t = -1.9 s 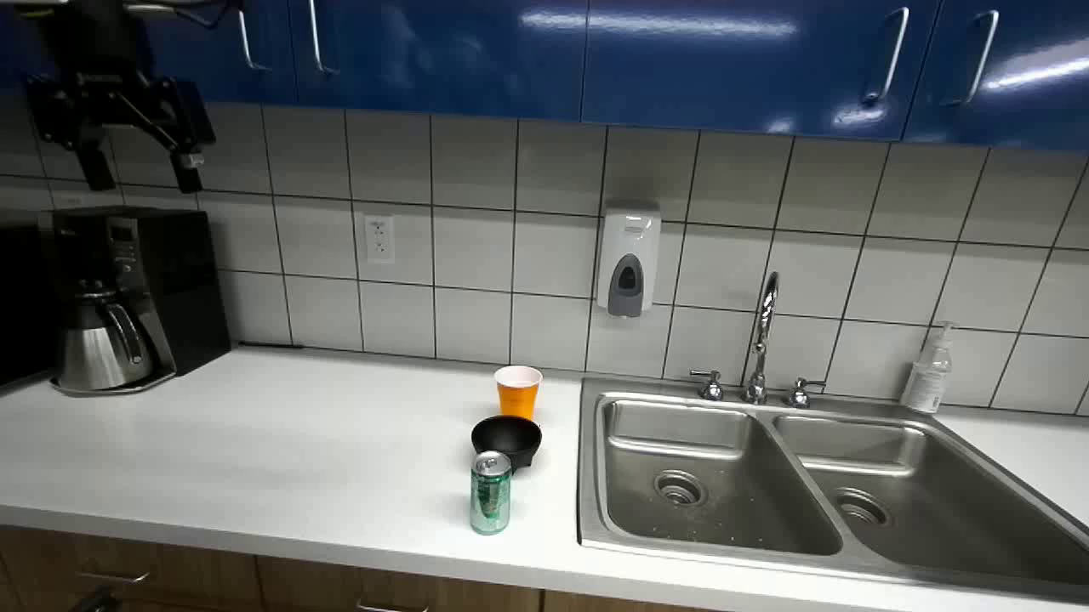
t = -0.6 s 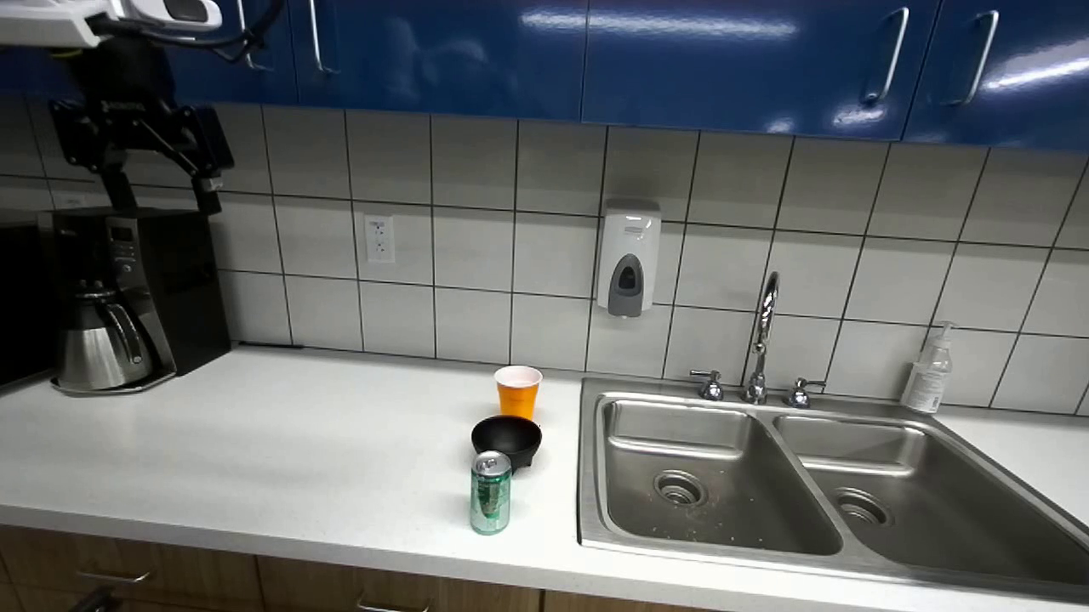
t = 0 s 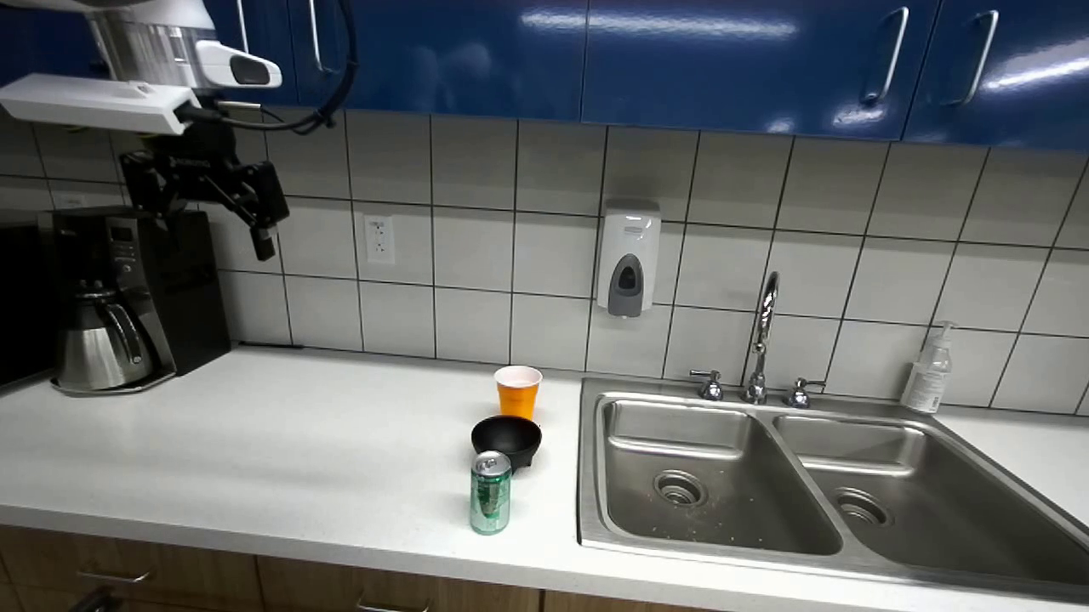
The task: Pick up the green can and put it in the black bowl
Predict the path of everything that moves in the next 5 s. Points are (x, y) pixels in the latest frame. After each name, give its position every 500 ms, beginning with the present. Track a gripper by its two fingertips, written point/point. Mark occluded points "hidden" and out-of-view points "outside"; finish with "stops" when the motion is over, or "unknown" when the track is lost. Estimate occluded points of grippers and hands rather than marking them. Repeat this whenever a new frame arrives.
gripper: (267, 255)/(190, 250) (304, 278)/(232, 273) (339, 301)/(270, 298) (382, 327)/(317, 325) (423, 359)/(360, 354) (457, 394)/(396, 385) (482, 418)/(424, 408) (500, 444)/(444, 431) (510, 466)/(457, 450) (520, 482)/(468, 467) (518, 489)/(466, 475)

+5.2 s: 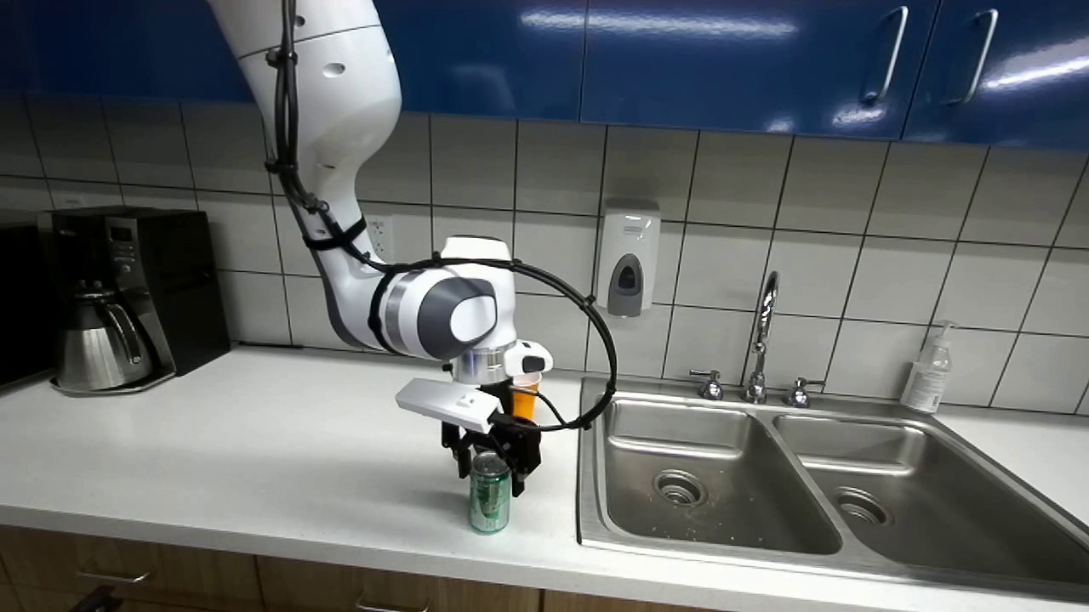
green soda can: (490, 493) (490, 493) (490, 493) (491, 489) (493, 474) (496, 451) (494, 433) (490, 418) (486, 407) (488, 402) (498, 403)
gripper: (517, 492)/(466, 478) (521, 495)/(469, 481) (511, 496)/(475, 486) (510, 495)/(475, 485) (513, 478)/(479, 468) (515, 454)/(481, 445) (517, 433)/(483, 424) (512, 422)/(479, 412) (502, 411)/(472, 400) (503, 407)/(476, 396) (513, 408)/(487, 398)

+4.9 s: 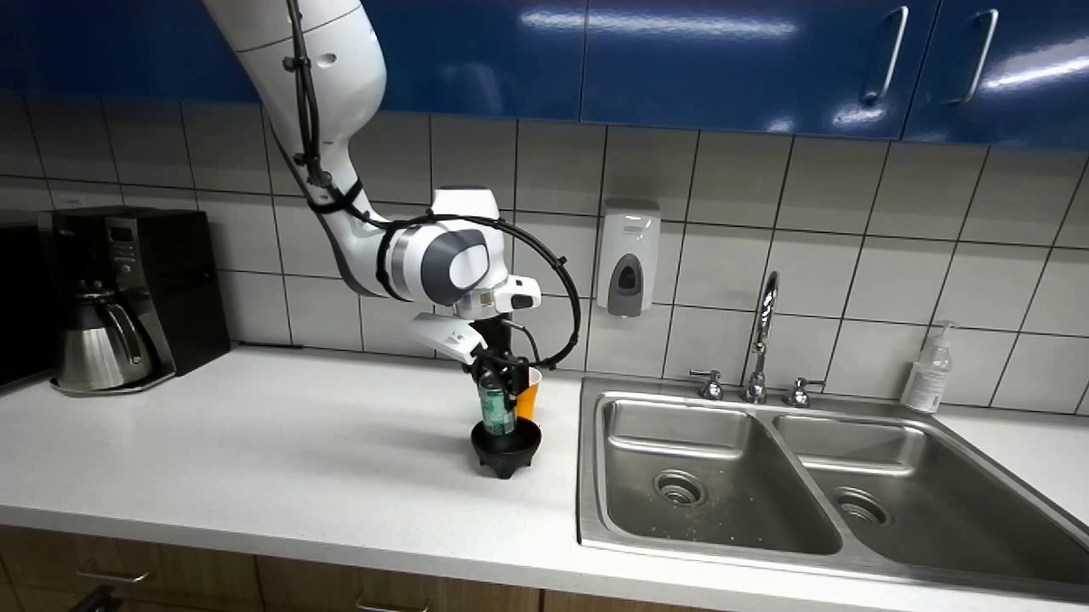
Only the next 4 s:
green soda can: (497, 401) (507, 412) (512, 423) stops
gripper: (511, 408)/(485, 397) (524, 416)/(499, 406) (529, 422)/(504, 412) (539, 415)/(503, 401) (540, 413)/(503, 398) (524, 421)/(483, 405) (501, 431)/(455, 414) (465, 421)/(407, 407) (455, 362)/(387, 356)

